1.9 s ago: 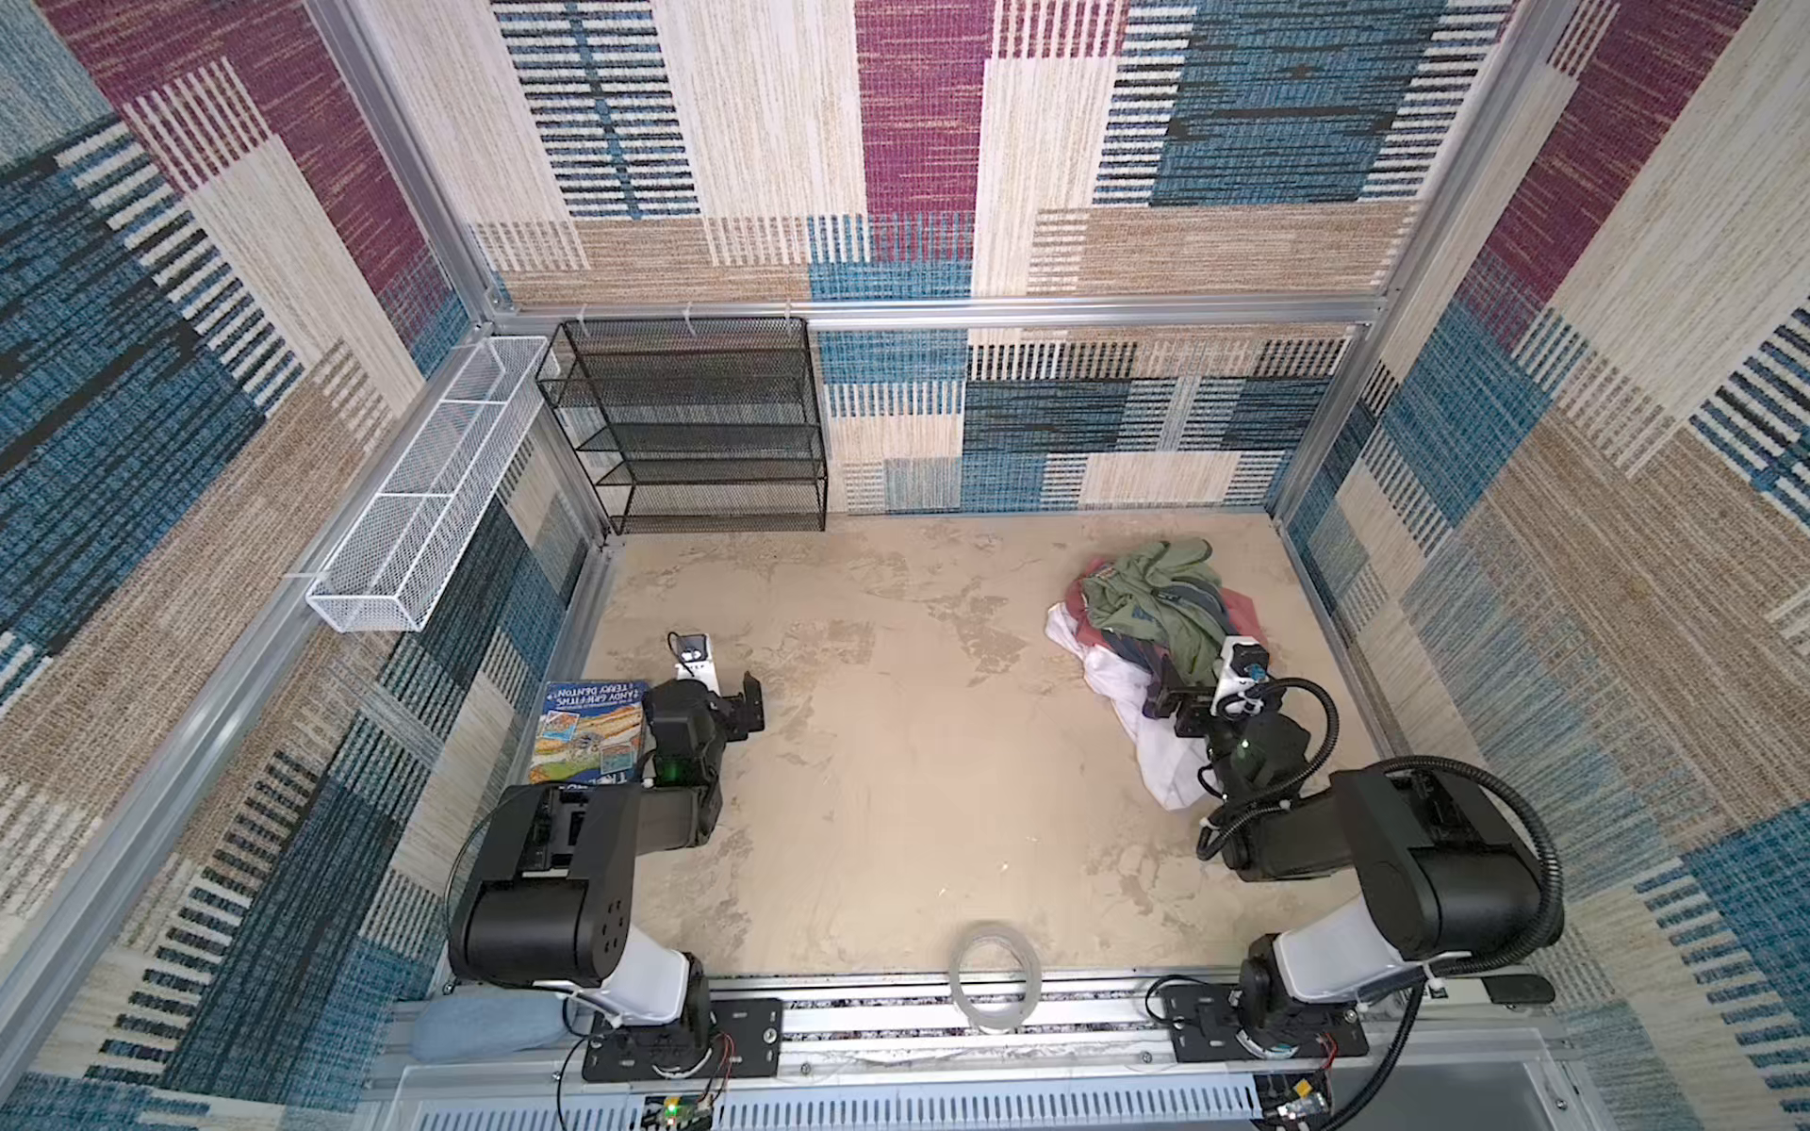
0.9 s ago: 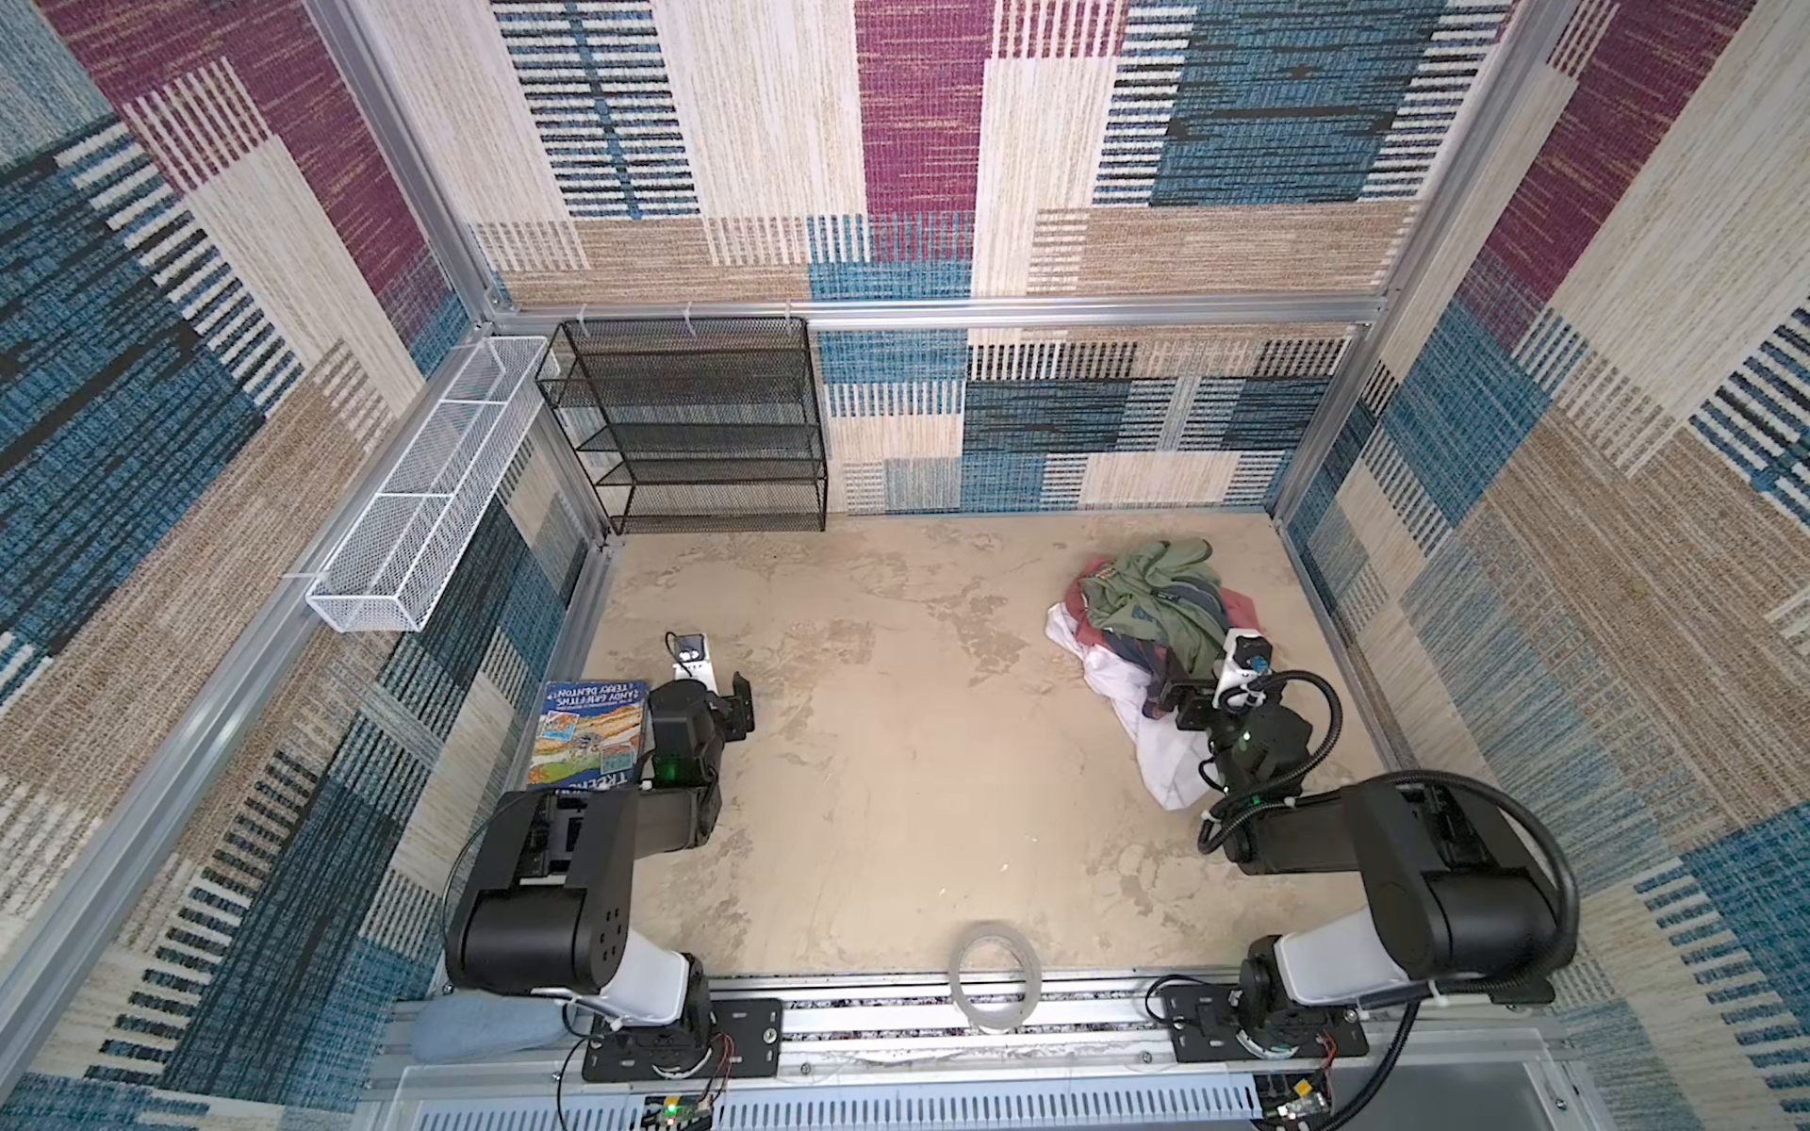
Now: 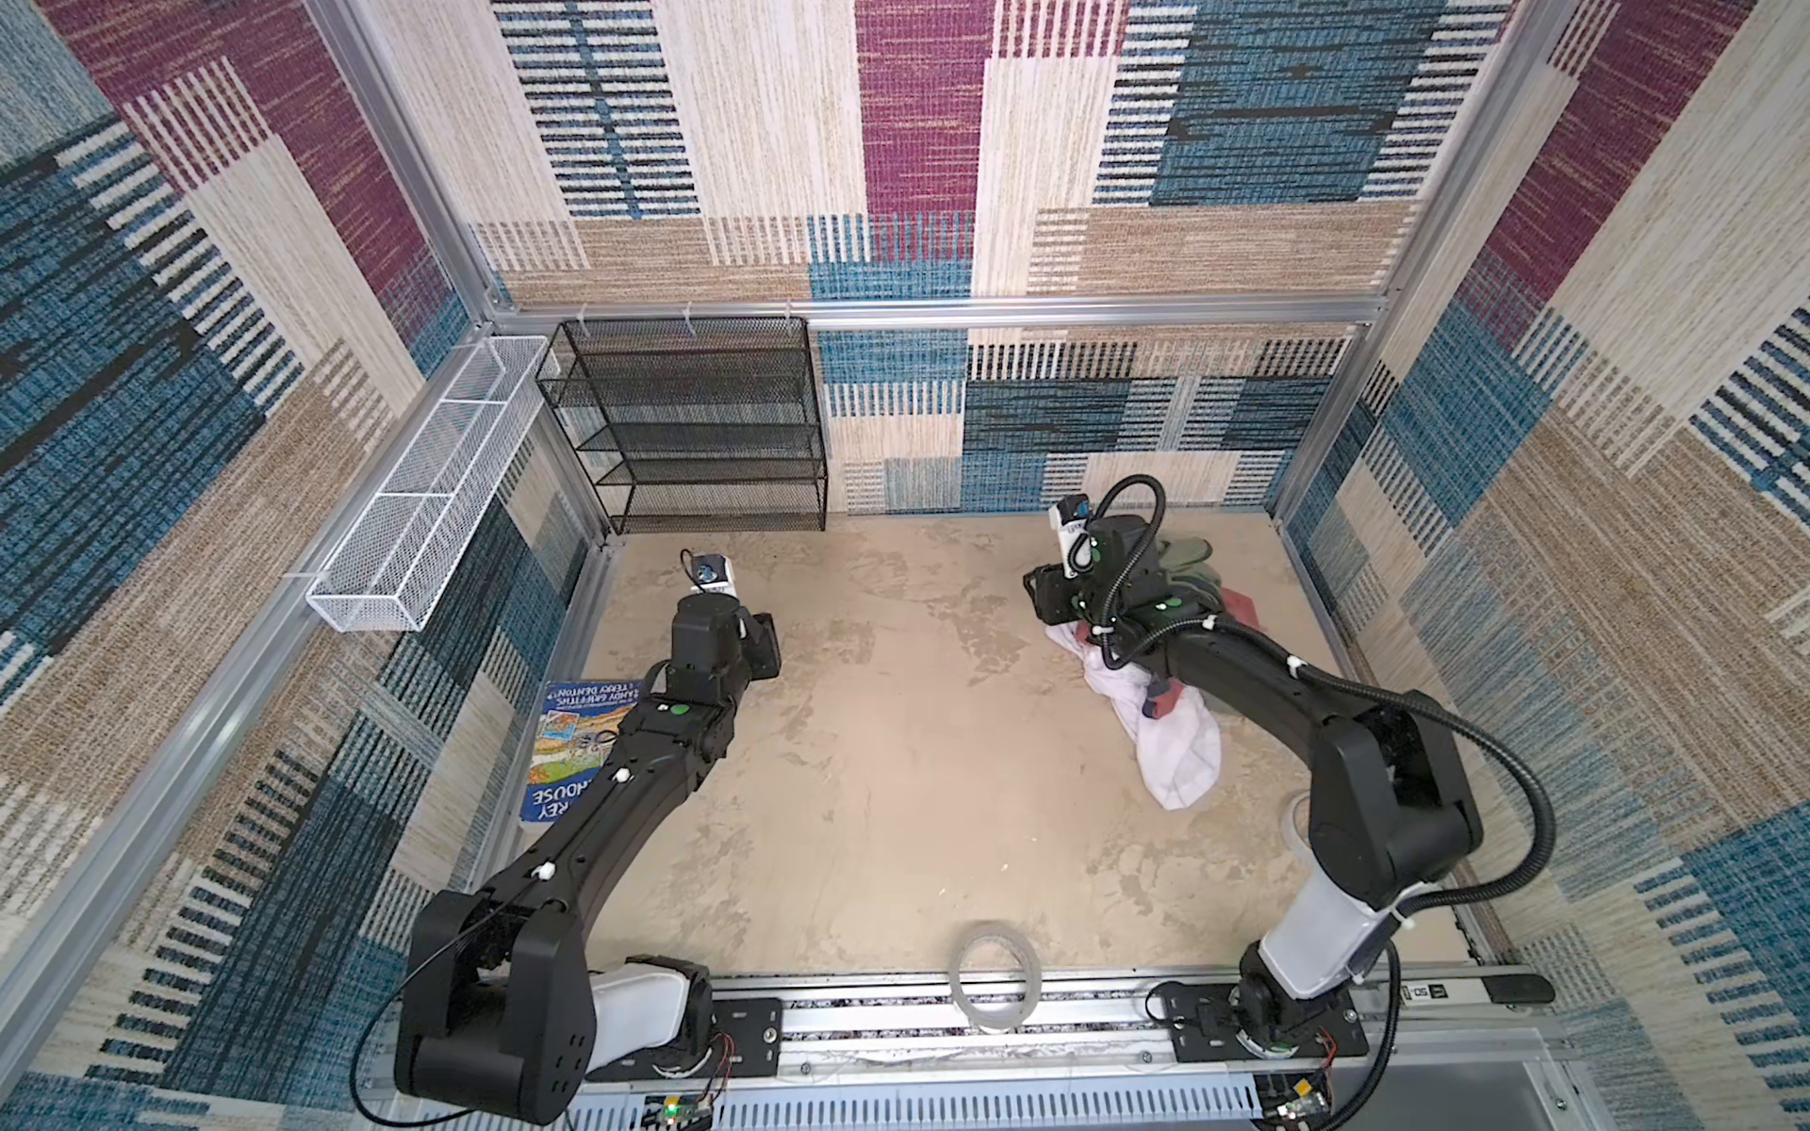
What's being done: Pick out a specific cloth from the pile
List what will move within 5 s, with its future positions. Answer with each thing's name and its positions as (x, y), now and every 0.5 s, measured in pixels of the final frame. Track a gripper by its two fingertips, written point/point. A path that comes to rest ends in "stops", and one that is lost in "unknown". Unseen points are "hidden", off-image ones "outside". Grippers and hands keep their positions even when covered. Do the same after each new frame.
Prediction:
white cloth: (1140, 707) (1140, 707) (1140, 707) (1140, 707) (1140, 707) (1140, 707) (1133, 709) (1121, 690) (1100, 658) (1082, 639) (1107, 609)
right gripper: (1027, 597)/(1032, 574) (1018, 622)/(1027, 597) (1027, 636)/(1036, 611) (1031, 641)/(1042, 617) (1034, 642)/(1045, 623) (1038, 639)/(1046, 631) (1047, 611)/(1056, 605) (1074, 578)/(1081, 573) (1099, 542)/(1105, 536) (1110, 492)/(1113, 480) (1117, 419)/(1120, 408)

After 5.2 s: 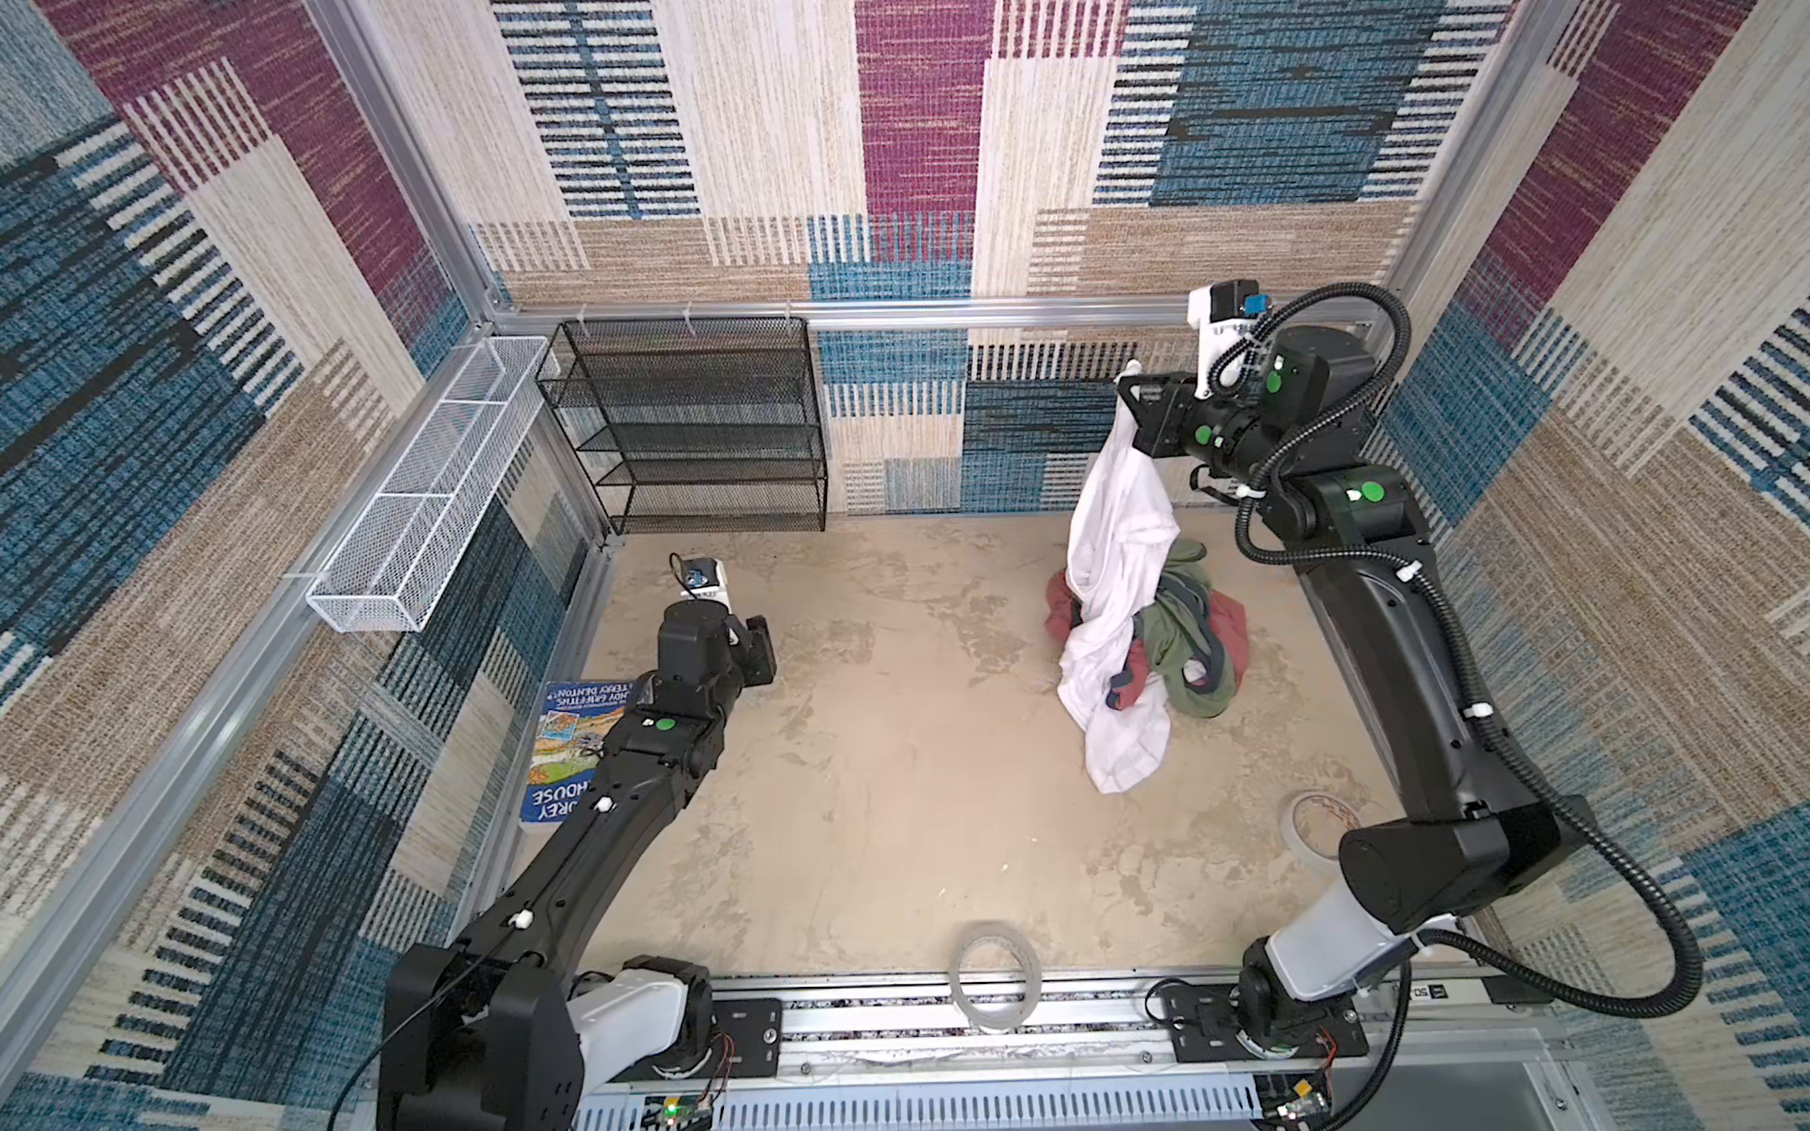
white cloth: (1117, 597) (1095, 580) (1074, 564) (1047, 563) (986, 576) (894, 600) (843, 651) (836, 676) (840, 690) stops
left gripper: (758, 616)/(761, 642) (758, 613)/(761, 639) (758, 610)/(761, 635) (750, 602)/(753, 629) (722, 610)/(726, 639) (689, 645)/(696, 676) (676, 659)/(684, 690) (683, 650)/(691, 681) (701, 636)/(707, 667) (713, 628)/(718, 659) (752, 636)/(755, 667)
right gripper: (1120, 390)/(1123, 379) (1121, 351)/(1124, 340) (1122, 312)/(1125, 301) (1079, 295)/(1081, 284) (959, 316)/(962, 305) (832, 373)/(835, 364) (753, 464)/(756, 456) (746, 535)/(749, 529) (758, 608)/(761, 599) (786, 696)/(806, 713) (812, 704)/(837, 727)

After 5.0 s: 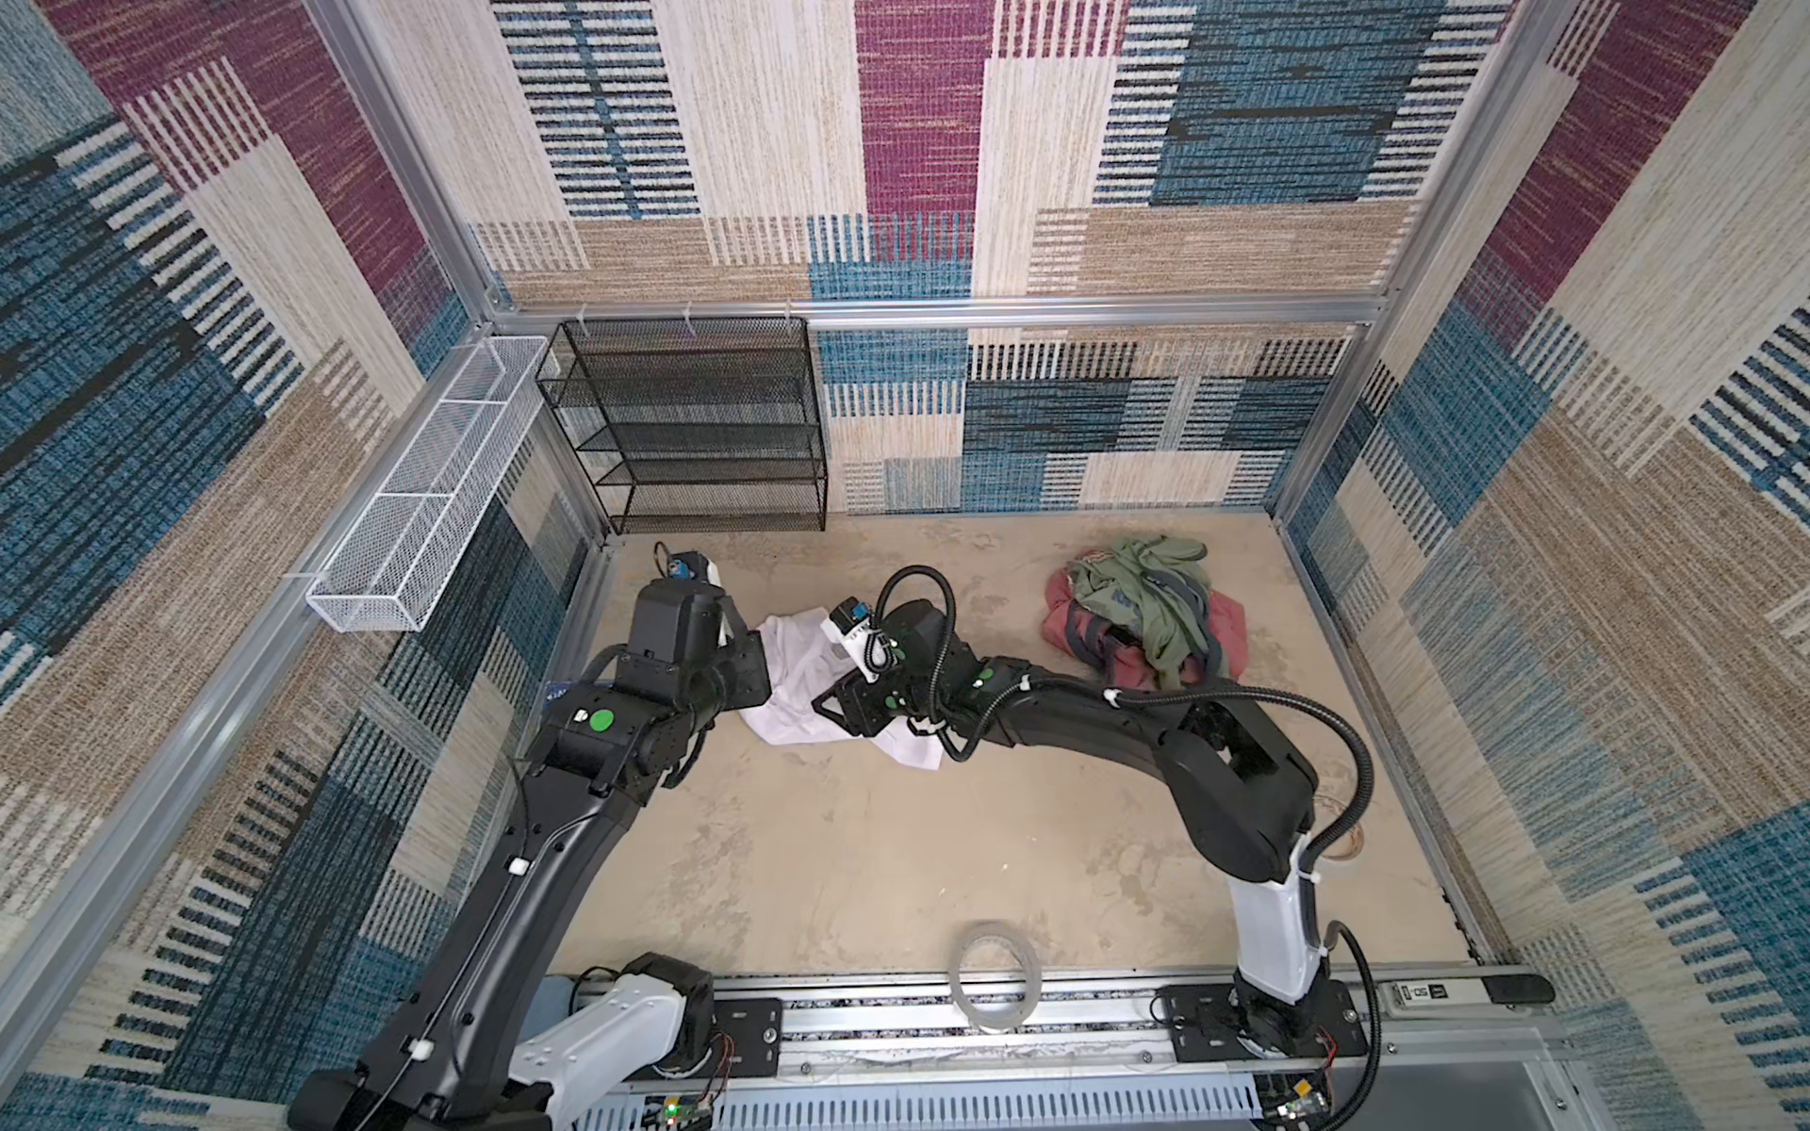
left gripper: (752, 636)/(755, 667) (855, 657)/(854, 688) (938, 710)/(925, 739) (955, 726)/(940, 756) (949, 729)/(941, 750) (944, 697)/(938, 713) (883, 664)/(877, 676) (831, 654)/(825, 665) (818, 646)/(811, 658) (809, 637)/(799, 649) (796, 657)/(778, 672)
right gripper: (812, 704)/(837, 727) (905, 661)/(925, 684) (1011, 619)/(1033, 650) stops

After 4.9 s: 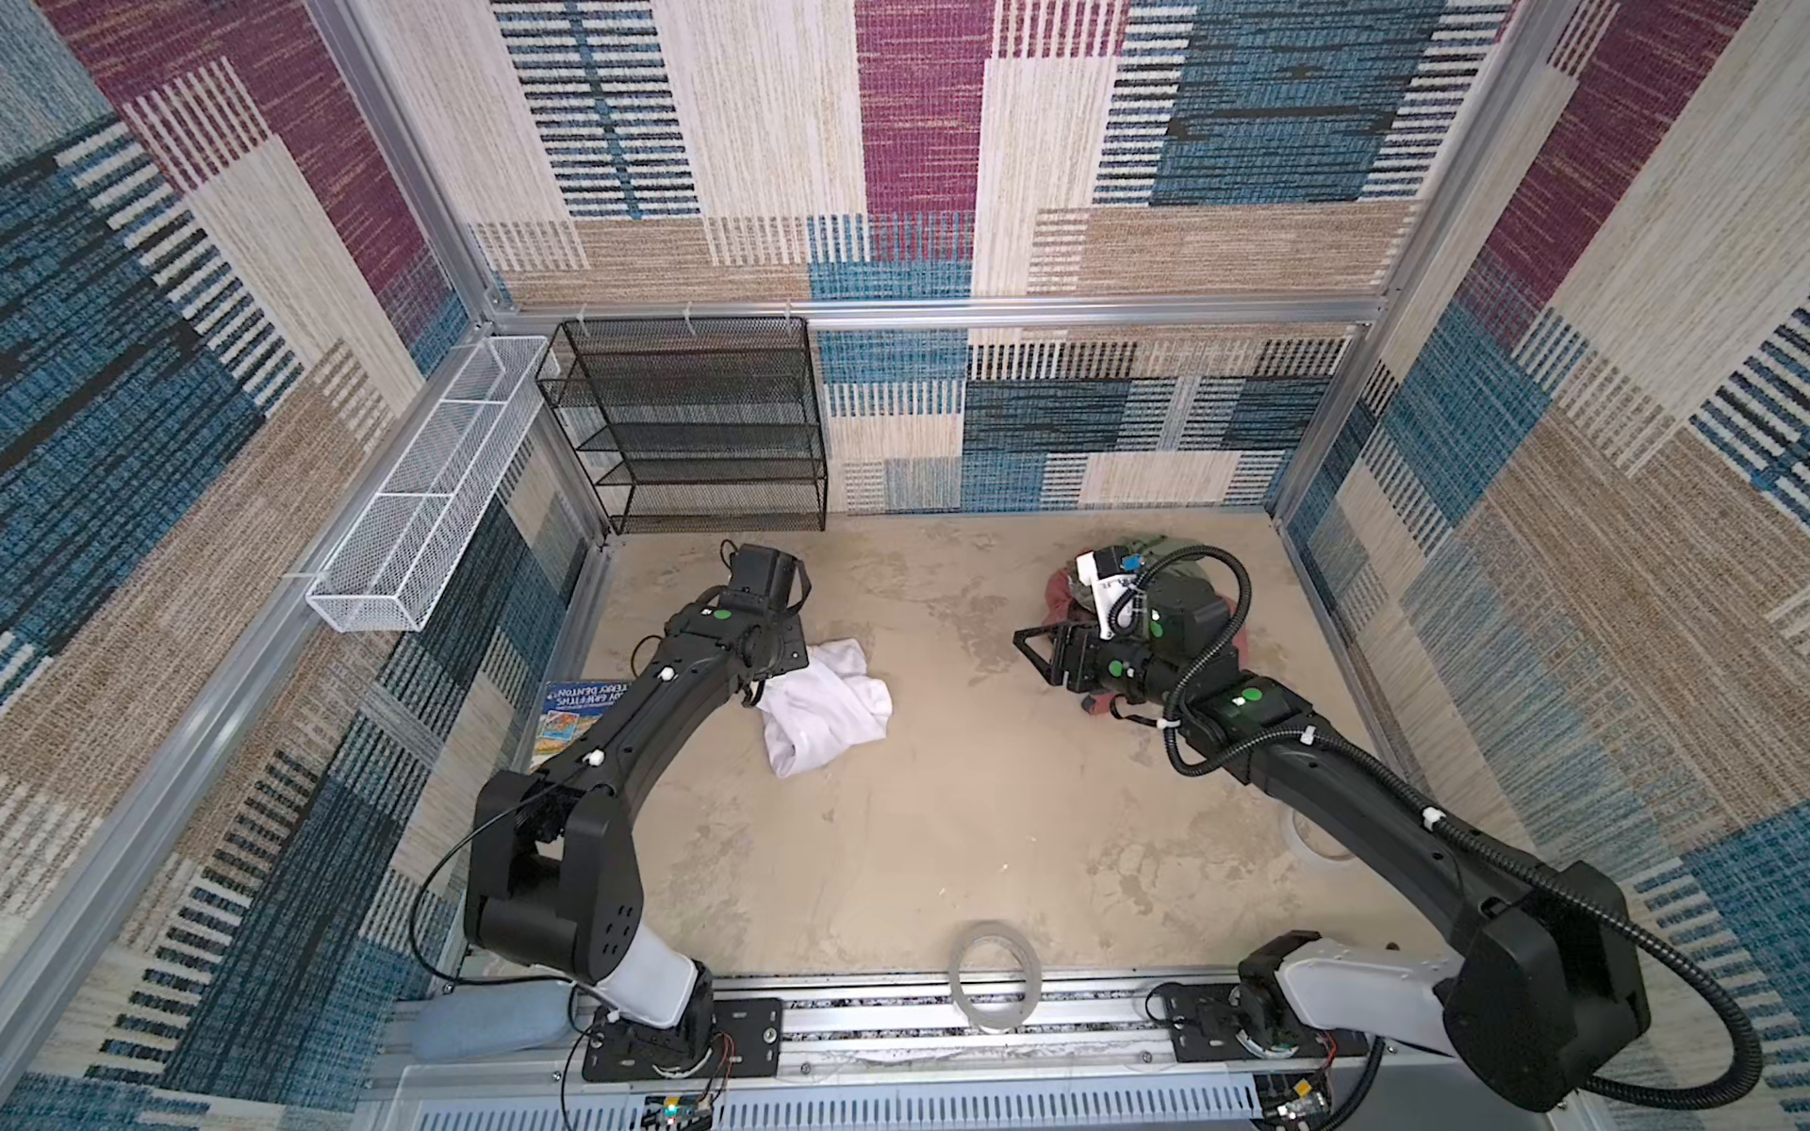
left gripper: (797, 653)/(781, 667) (792, 670)/(769, 690) (785, 691)/(762, 712) (794, 737)/(773, 758) (807, 748)/(793, 765) (808, 729)/(799, 740) (830, 673)/(819, 682) (837, 668)/(816, 677) (822, 649)/(802, 664) (798, 633)/(783, 657) (759, 658)/(754, 688)
right gripper: (1013, 633)/(1035, 664) (1010, 633)/(1032, 664) (1011, 634)/(1033, 666) (1003, 638)/(1027, 667) (1001, 636)/(1027, 667) (1002, 637)/(1027, 668) (1004, 639)/(1027, 670) (1004, 641)/(1029, 670) (1014, 625)/(1038, 659) (1051, 621)/(1071, 648) (1160, 681)/(1171, 656)

